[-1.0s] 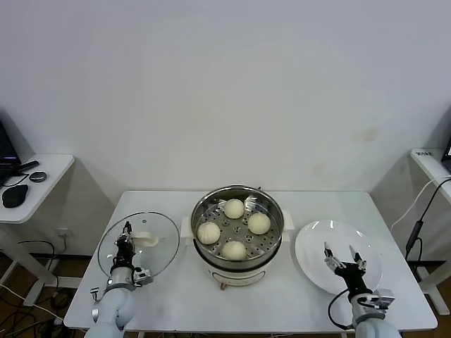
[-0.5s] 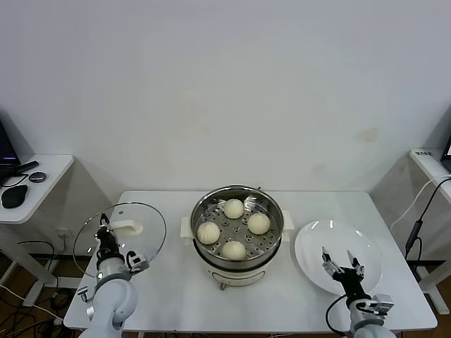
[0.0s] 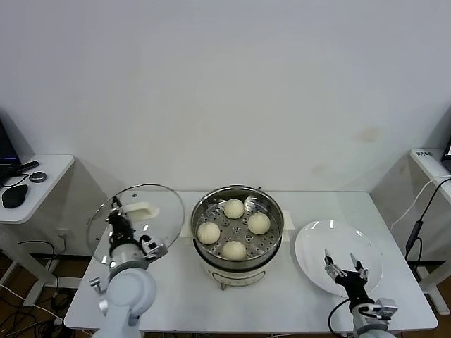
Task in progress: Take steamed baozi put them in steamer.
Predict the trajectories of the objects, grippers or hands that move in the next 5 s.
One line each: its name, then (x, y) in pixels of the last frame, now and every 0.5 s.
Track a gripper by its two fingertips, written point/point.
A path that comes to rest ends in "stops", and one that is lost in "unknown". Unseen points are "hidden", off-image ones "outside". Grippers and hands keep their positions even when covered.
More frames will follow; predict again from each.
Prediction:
glass lid with white handle: (136, 225) (202, 212) (217, 213) (228, 216) (238, 218) stops
robot's left gripper: (115, 197)/(118, 199) (183, 183)/(185, 186) (221, 183)/(222, 186) (228, 185)/(229, 188) (229, 189)/(229, 192) (227, 192)/(227, 195) (227, 194)/(228, 197) (229, 195)/(233, 210) (216, 197)/(229, 219) (155, 214)/(185, 229) (126, 255)/(159, 262)
robot's right gripper: (354, 253)/(330, 248) (357, 259)/(332, 253) (360, 258)/(335, 251) (362, 254)/(338, 247) (361, 255)/(337, 247) (358, 255)/(334, 247) (357, 255)/(333, 248) (356, 256)/(332, 248) (354, 256)/(329, 250) (347, 255)/(320, 254) (347, 264)/(318, 263)

